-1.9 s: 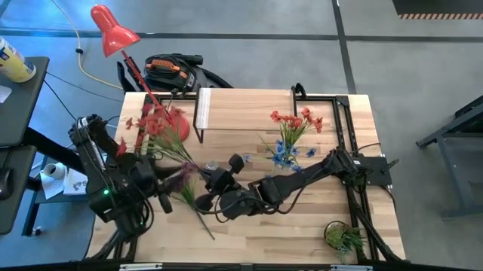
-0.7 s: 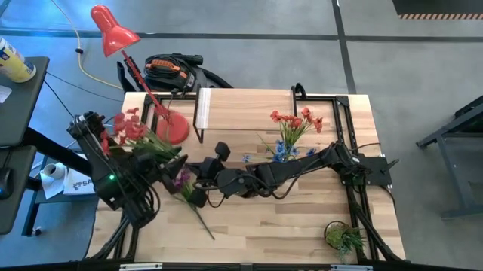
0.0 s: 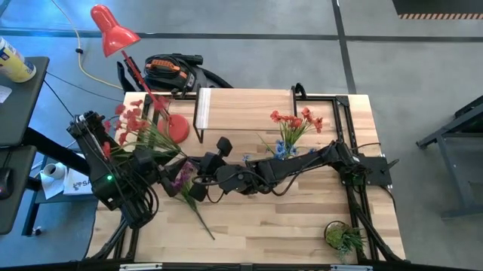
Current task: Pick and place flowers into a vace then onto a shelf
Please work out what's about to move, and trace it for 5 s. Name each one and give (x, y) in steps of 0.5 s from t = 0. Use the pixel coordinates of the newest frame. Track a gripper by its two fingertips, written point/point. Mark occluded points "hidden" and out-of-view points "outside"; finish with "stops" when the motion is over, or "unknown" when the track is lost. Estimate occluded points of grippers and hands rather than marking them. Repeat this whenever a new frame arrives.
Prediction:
red flower bunch: (146, 136) (144, 136) (149, 137) (154, 139) (160, 140) (175, 149) (185, 181) (180, 158) (196, 137) (206, 138) (211, 141)
robot's left gripper: (181, 149)/(187, 158) (180, 148)/(187, 156) (184, 144)/(187, 147) (186, 148)/(187, 149) (188, 144)/(189, 145) (203, 157)/(204, 158) (198, 200)/(198, 202) (207, 171)/(207, 172) (219, 150)/(219, 152) (220, 152)/(220, 153) (223, 154)/(224, 156)
robot's right gripper: (188, 158)/(188, 158) (186, 162)/(186, 162) (185, 167)/(186, 166) (204, 187)/(206, 182) (238, 202)/(240, 197) (252, 212)/(255, 207) (253, 204)/(256, 199) stops

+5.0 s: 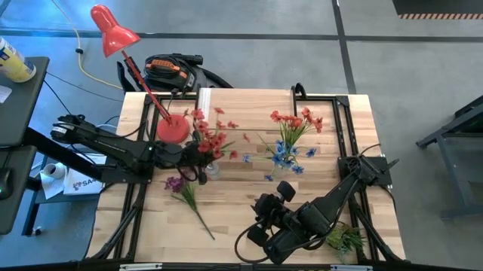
red flower bunch: (211, 141) (211, 142) (209, 145) (204, 149) stops
robot's left gripper: (223, 154)/(224, 156) (221, 155)/(222, 158) (219, 154)/(221, 164) (215, 162)/(217, 174) (208, 160)/(210, 173) (203, 163)/(204, 176) (193, 181)/(194, 188) (178, 210)/(181, 212) (182, 223)/(184, 224) (191, 225)/(190, 238) (201, 207)/(195, 221)
robot's right gripper: (252, 204)/(255, 200) (253, 204)/(256, 200) (253, 203)/(256, 199) (254, 203)/(257, 198) (254, 203)/(257, 198) (255, 201)/(258, 197) (256, 196)/(259, 191) (253, 189)/(256, 185) (251, 185)/(254, 181) (254, 192)/(257, 188) (255, 194)/(257, 190)

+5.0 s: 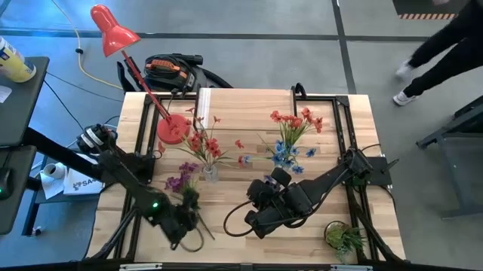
purple flower bunch: (188, 193) (188, 193) (187, 192) (175, 193) (178, 180) (171, 197) (161, 221) (156, 238) (169, 226) (182, 213) (182, 213)
robot's left gripper: (201, 207)/(195, 221) (201, 205)/(194, 215) (195, 208)/(192, 214) (194, 205)/(193, 207) (200, 193)/(200, 194) (201, 207)/(201, 209) (179, 242)/(178, 245) (175, 262)/(174, 265) (191, 249)/(190, 251) (199, 239)/(198, 240) (206, 241)/(205, 240)
robot's right gripper: (255, 194)/(257, 190) (256, 195)/(258, 191) (256, 195)/(259, 191) (256, 197)/(259, 193) (251, 212)/(254, 207) (231, 239)/(233, 233) (229, 248)/(231, 242) outside outside (213, 263)/(215, 255) (201, 250)/(206, 239)

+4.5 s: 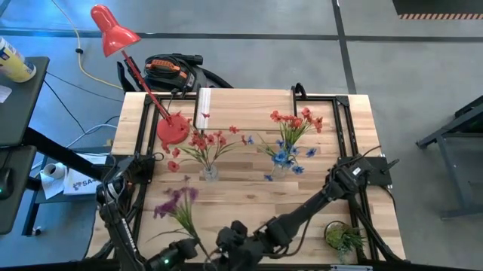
robot's left gripper: (199, 239)/(198, 240) (206, 241)/(205, 240) (206, 240)/(204, 241) (202, 240)/(201, 247) (190, 241)/(195, 251) (191, 245)/(195, 252) (201, 227)/(207, 240) (204, 220)/(209, 230) (208, 219)/(209, 221) (204, 214)/(206, 216) (203, 209)/(205, 211)
robot's right gripper: (213, 263)/(215, 255) (201, 250)/(206, 239) (204, 243)/(204, 241) (208, 235)/(209, 234) (208, 231)/(208, 230) (208, 235)/(209, 235) (205, 236)/(205, 235) (204, 235)/(205, 235) (209, 238)/(210, 237) (218, 243)/(219, 242) (231, 252)/(239, 236)

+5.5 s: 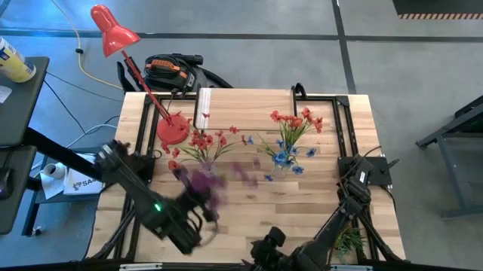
red flower bunch: (204, 147) (204, 147) (204, 146) (205, 147) (205, 149) (205, 151) (204, 153) (204, 155) (203, 157) stops
purple flower bunch: (209, 185) (174, 172) (179, 162) (190, 164) (196, 166) (202, 169) (206, 172) (210, 175) stops
robot's left gripper: (215, 176)/(217, 179) (187, 179)/(188, 181) (191, 157)/(192, 160) (201, 161)/(203, 163) (204, 161)/(206, 163) (207, 164)/(209, 167) (209, 171)/(212, 174) (213, 170)/(215, 173) (212, 174)/(213, 177) stops
robot's right gripper: (243, 259)/(251, 243) (247, 257)/(254, 242) (243, 250)/(251, 237) (241, 246)/(249, 233) (241, 247)/(249, 234) (241, 247)/(249, 234) (241, 247)/(249, 234) (237, 247)/(245, 233) (220, 226)/(228, 215) (203, 204)/(212, 192) (203, 198)/(212, 187)

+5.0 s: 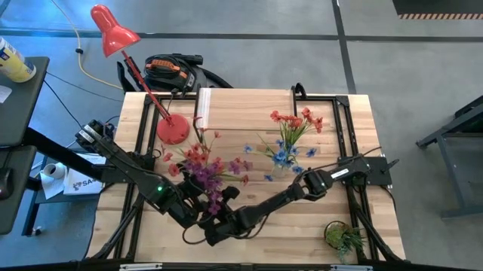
red flower bunch: (201, 160) (200, 161) (200, 159) (197, 156) (193, 153) (192, 155) (191, 156) (192, 156) (193, 158) (193, 161) (194, 163)
purple flower bunch: (211, 178) (212, 179) (211, 176) (207, 173) (202, 169) (202, 169) (200, 167) (200, 168) (203, 170) (204, 177) (205, 184)
robot's left gripper: (209, 176)/(210, 179) (210, 176)/(211, 179) (208, 175)/(210, 178) (206, 174)/(207, 177) (201, 170)/(202, 173) (202, 173)/(204, 176) (203, 174)/(205, 176) (204, 174)/(205, 177) (206, 178)/(207, 181) (207, 182)/(208, 185) (206, 183)/(211, 192)
robot's right gripper: (203, 198)/(212, 187) (201, 186)/(211, 176) (200, 184)/(209, 175) (201, 182)/(207, 176) (201, 201)/(207, 192) (203, 200)/(212, 189) (205, 210)/(214, 198) (204, 210)/(213, 198) (204, 211)/(213, 199) (207, 199)/(217, 188) (205, 200)/(213, 189)

